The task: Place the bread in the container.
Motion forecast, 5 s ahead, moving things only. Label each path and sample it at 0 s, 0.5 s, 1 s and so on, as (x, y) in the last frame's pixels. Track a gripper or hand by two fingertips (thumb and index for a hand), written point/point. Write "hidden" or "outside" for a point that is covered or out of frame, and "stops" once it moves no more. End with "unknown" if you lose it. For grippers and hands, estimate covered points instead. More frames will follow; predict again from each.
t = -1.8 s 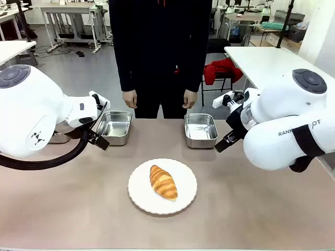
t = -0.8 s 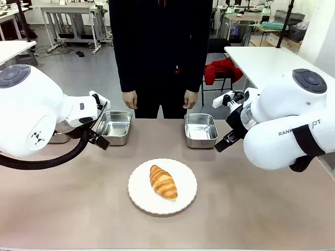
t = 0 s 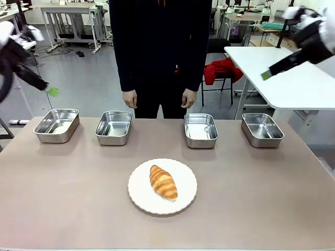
robot's left gripper: (56, 95)/(48, 87) (31, 95)/(28, 85) (29, 94)/(26, 84) outside outside outside outside stops
robot's right gripper: (279, 72)/(262, 78) (291, 77)/(276, 84) (303, 75)/(288, 83) outside/(327, 87) outside/(328, 89) (333, 75)/(325, 83) (332, 71)/(325, 79) stops

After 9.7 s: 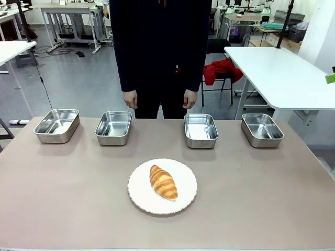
hand on the left: (136, 105)/(135, 108) (134, 105)/(134, 109) (132, 105)/(132, 109) (90, 100)/(82, 105) (79, 103)/(68, 108) stops
hand on the right: (185, 104)/(184, 107) (185, 103)/(184, 107) (185, 103)/(184, 107) (186, 103)/(184, 107) (192, 103)/(190, 106) (205, 102)/(203, 105) (208, 101)/(206, 105) (207, 101)/(206, 105) (194, 104)/(192, 108) (186, 105)/(185, 108) (187, 104)/(185, 108)
robot's left gripper: outside outside outside outside outside outside outside outside (47, 80)/(32, 77) (109, 117)/(87, 118) (129, 134)/(107, 136)

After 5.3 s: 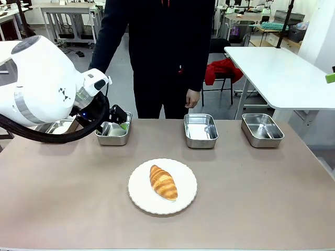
golden croissant: (163, 183) (163, 183) (163, 183) (163, 183) (163, 183) (163, 183) (164, 183) (164, 181) (162, 172) (160, 163) (122, 130)
robot's left gripper: (125, 128)/(103, 131) (146, 134)/(122, 138) (166, 148)/(141, 158) (173, 161)/(149, 172) (174, 174)/(149, 185) (174, 177)/(149, 188) (172, 181)/(150, 190) (169, 184)/(157, 188) (170, 183)/(156, 188) (167, 165)/(152, 170) (129, 127)/(114, 130)

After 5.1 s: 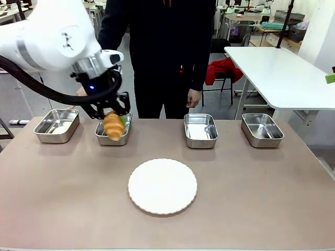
golden croissant: (113, 124) (107, 123) (86, 116) (33, 107) (34, 110) (39, 113) (46, 115) (52, 117) (57, 121) (60, 127) (60, 127)
robot's left gripper: (122, 125)/(107, 126) (116, 125)/(101, 126) (96, 118)/(82, 119) (26, 107)/(14, 106) (41, 112)/(30, 111) (48, 118)/(38, 116) (54, 119)/(44, 118) (59, 118)/(47, 117) (62, 116)/(48, 115) stops

